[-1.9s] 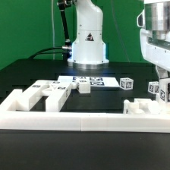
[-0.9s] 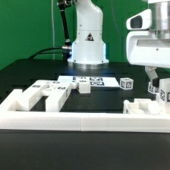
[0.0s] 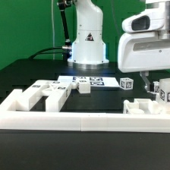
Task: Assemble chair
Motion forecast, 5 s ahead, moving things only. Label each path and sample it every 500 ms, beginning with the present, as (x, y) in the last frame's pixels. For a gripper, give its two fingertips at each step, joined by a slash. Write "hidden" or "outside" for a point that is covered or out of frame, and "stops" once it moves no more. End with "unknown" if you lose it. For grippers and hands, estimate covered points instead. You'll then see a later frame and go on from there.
gripper: (154, 90)/outside (160, 90)/outside (161, 90)/outside (161, 89)/outside (165, 88)/outside (167, 88)/outside (161, 87)/outside (157, 88)/outside (157, 89)/outside (164, 90)/outside (163, 90)/outside

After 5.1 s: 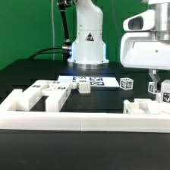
gripper: (163, 90)/outside (163, 89)/outside (167, 89)/outside (162, 87)/outside (160, 88)/outside (158, 89)/outside (163, 90)/outside (165, 90)/outside (163, 90)/outside (163, 89)/outside (165, 89)/outside

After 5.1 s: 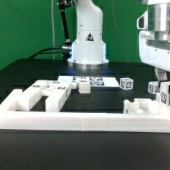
gripper: (165, 89)/outside (161, 87)/outside (156, 89)/outside (155, 91)/outside (158, 92)/outside (164, 92)/outside (163, 91)/outside (164, 91)/outside (165, 90)/outside (159, 89)/outside (158, 90)/outside

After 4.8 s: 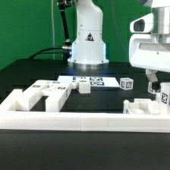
gripper: (158, 90)/outside (157, 91)/outside (156, 92)/outside (163, 92)/outside (164, 91)/outside (163, 91)/outside (165, 90)/outside (167, 90)/outside (162, 88)/outside (159, 89)/outside (158, 91)/outside

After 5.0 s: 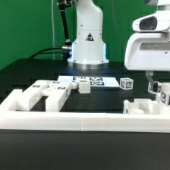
gripper: (158, 91)/outside (163, 91)/outside (161, 91)/outside (157, 91)/outside (148, 79)/outside (146, 78)/outside (128, 69)/(155, 69) (122, 68)/(149, 68) (91, 74)/(116, 73) (86, 75)/(111, 74) (81, 80)/(104, 79)

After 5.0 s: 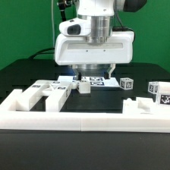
white chair leg: (83, 86) (83, 86) (83, 86) (83, 86) (83, 86) (83, 86) (83, 86) (83, 86) (85, 86) (93, 78) (101, 70)
gripper: (81, 80)/(104, 79) (74, 80)/(97, 80) (77, 80)/(100, 78) (75, 81)/(97, 80) (73, 82)/(95, 81) (77, 83)/(99, 82) (75, 88)/(97, 86) (73, 88)/(95, 86) (80, 87)/(90, 87) (89, 78)/(99, 78) (92, 72)/(103, 72)

